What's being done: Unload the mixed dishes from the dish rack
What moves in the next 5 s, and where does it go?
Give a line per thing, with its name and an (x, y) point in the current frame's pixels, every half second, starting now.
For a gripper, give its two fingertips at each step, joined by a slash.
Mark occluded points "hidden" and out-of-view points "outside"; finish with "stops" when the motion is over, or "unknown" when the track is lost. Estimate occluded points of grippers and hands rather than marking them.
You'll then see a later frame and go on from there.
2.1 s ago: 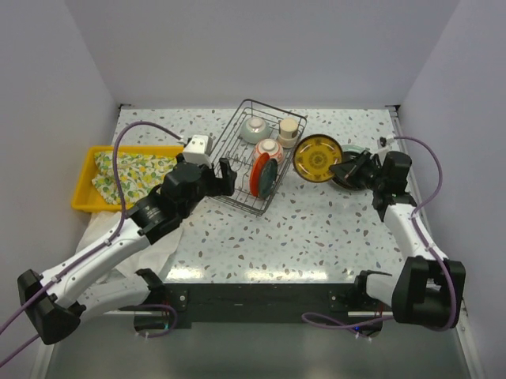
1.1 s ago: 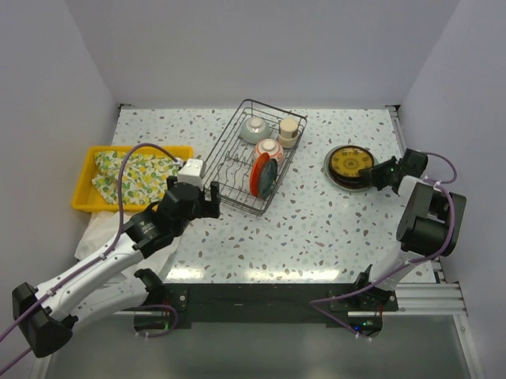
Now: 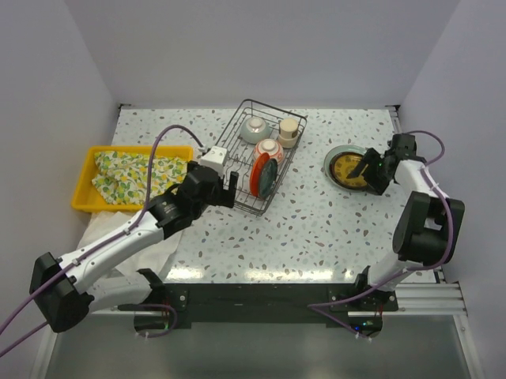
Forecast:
orange plate: (259, 174) (259, 174) (259, 174) (259, 174) (259, 174) (258, 173) (251, 162) (242, 154) (268, 168) (284, 178) (291, 177)
robot's left gripper: (208, 181)/(234, 189) (226, 168)/(251, 176) (245, 159)/(262, 165) (252, 160)/(258, 162) (254, 163)/(256, 164) (252, 160)/(254, 161) (241, 147)/(243, 147) (228, 143)/(230, 144) (256, 163)/(258, 164) (272, 169)/(274, 169) (259, 173)/(270, 174)
robot's right gripper: (349, 177)/(363, 189) (335, 187)/(354, 197) (330, 206)/(350, 216) (328, 209)/(348, 219) (327, 208)/(347, 218) (327, 207)/(347, 217) (324, 207)/(344, 217) (316, 198)/(332, 207) (306, 186)/(317, 192) (300, 186)/(305, 189) (305, 187)/(305, 188)

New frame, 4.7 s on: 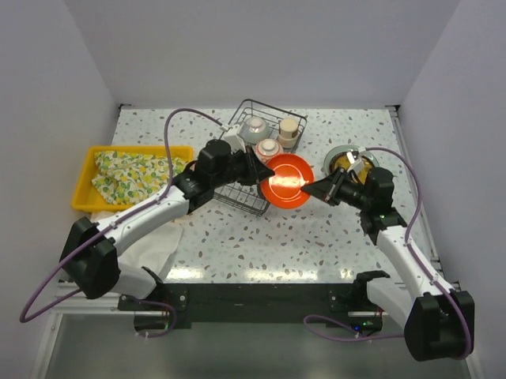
orange plate: (287, 181) (295, 173) (333, 159) (351, 159) (353, 164) (353, 167) stops
robot's left gripper: (272, 173)/(273, 173) (235, 170)/(257, 173) (189, 185)/(218, 190) (187, 179)/(216, 185) (188, 178)/(217, 184) (189, 178)/(218, 184) (191, 178)/(219, 185) (206, 171)/(233, 180) (243, 163)/(267, 172) (256, 169)/(271, 175) (261, 170)/(265, 172)
robot's right gripper: (302, 188)/(302, 188) (312, 180)/(312, 180) (346, 170)/(347, 171) (365, 174)/(365, 175) (365, 172)/(366, 175) (362, 173)/(370, 184) (359, 175)/(374, 189) (331, 181)/(353, 193) (323, 194)/(346, 204) (322, 203)/(344, 213) (321, 206)/(343, 216)

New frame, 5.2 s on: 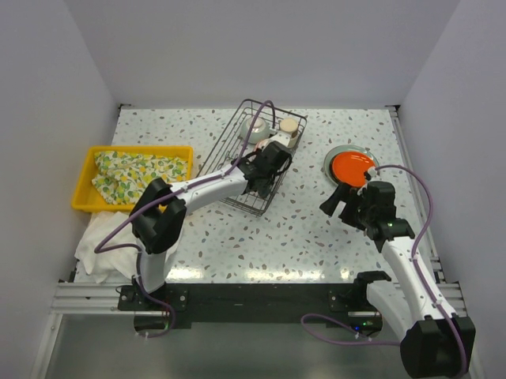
dark teal plate: (267, 178) (265, 177) (262, 167) (269, 171) (284, 183) (289, 182) (294, 177) (332, 163) (359, 161) (354, 168) (354, 168)
robot's left gripper: (261, 170)/(265, 171) (260, 169)/(263, 170) (255, 156)/(259, 157) (251, 163)/(255, 163) (272, 176)/(275, 175) (277, 176)/(279, 176) (246, 166)/(267, 168) (185, 182)/(215, 187) (181, 179)/(211, 184) stops
robot's right gripper: (321, 206)/(343, 216) (321, 207)/(343, 217) (317, 204)/(338, 213) (305, 190)/(318, 197) (303, 185)/(311, 190) (304, 189)/(305, 189) (309, 187)/(310, 187) (343, 170)/(344, 171) (369, 172)/(369, 173) (363, 172)/(365, 178) (363, 162)/(376, 180)

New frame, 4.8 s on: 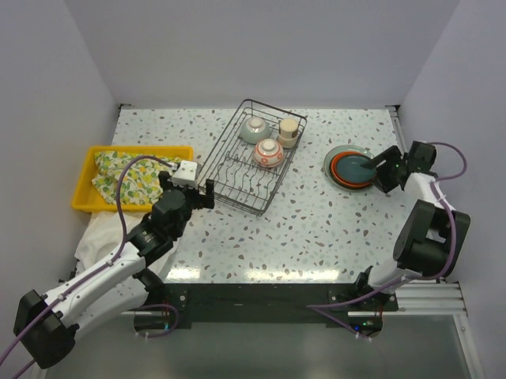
beige cup: (289, 133) (289, 133) (289, 133) (289, 133) (289, 133) (287, 133) (283, 131) (282, 131) (281, 131) (281, 129) (279, 127)
robot's left gripper: (182, 177)/(212, 183) (185, 177)/(214, 183) (188, 178)/(216, 185) (186, 185)/(214, 191) (187, 189)/(216, 193) (188, 193)/(216, 196) (187, 194)/(215, 196) (188, 196)/(215, 198) (186, 199)/(214, 201) (189, 197)/(216, 200) (192, 190)/(220, 194)
robot's right gripper: (362, 165)/(371, 180) (353, 165)/(372, 181) (319, 152)/(344, 156) (294, 131)/(319, 127) (279, 130)/(301, 123) (272, 131)/(293, 123) (273, 131)/(293, 124) (272, 132)/(291, 123) (271, 133)/(287, 124) (271, 130)/(287, 121) (271, 126)/(288, 120)

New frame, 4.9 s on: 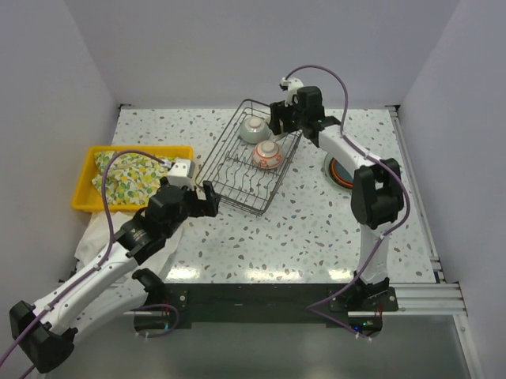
beige cup: (279, 126) (279, 135) (279, 151) (281, 156) (283, 163) (286, 168) (292, 165) (298, 163) hidden hidden hidden
robot's left gripper: (192, 191)/(219, 195) (213, 177)/(239, 190) (243, 168)/(266, 189) (254, 163)/(274, 180) (269, 165)/(278, 172) (274, 171)/(274, 171) (273, 171)/(273, 172) (285, 168)/(286, 168) (284, 180)/(285, 180) stops
robot's right gripper: (271, 125)/(288, 119) (272, 131)/(288, 134) (276, 146)/(288, 154) (280, 150)/(290, 160) (282, 158)/(291, 169) (287, 163)/(297, 172) (293, 164)/(313, 170) (301, 173)/(325, 171) (297, 176)/(317, 172) (298, 178)/(306, 176) (303, 179)/(304, 179)

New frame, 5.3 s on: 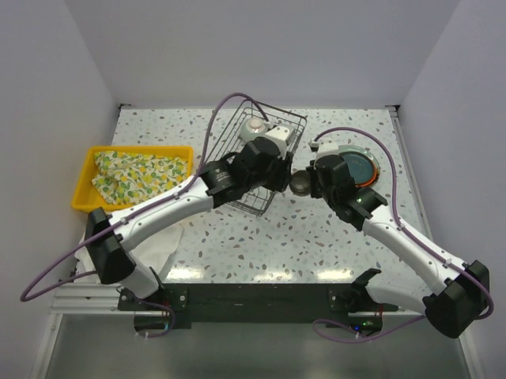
beige cup: (301, 182) (315, 173) (361, 157) (387, 160) (393, 164) (394, 168) (394, 172) stops
robot's left gripper: (282, 174)/(291, 178) (251, 164)/(273, 174) (210, 180)/(236, 191) (209, 186)/(235, 196) (216, 178)/(242, 189) (216, 178)/(243, 189) (216, 178)/(242, 189) (219, 179)/(245, 192) (217, 181)/(243, 192) (209, 185)/(235, 195) (202, 179)/(230, 187)
robot's right gripper: (313, 179)/(314, 179) (328, 171)/(329, 171) (372, 156)/(372, 156) (406, 167)/(406, 167) (403, 171)/(403, 172) (404, 176)/(405, 177) (402, 169)/(412, 182) (358, 148)/(380, 164) (293, 154)/(318, 154) (265, 151)/(288, 146) (252, 172)/(274, 165)

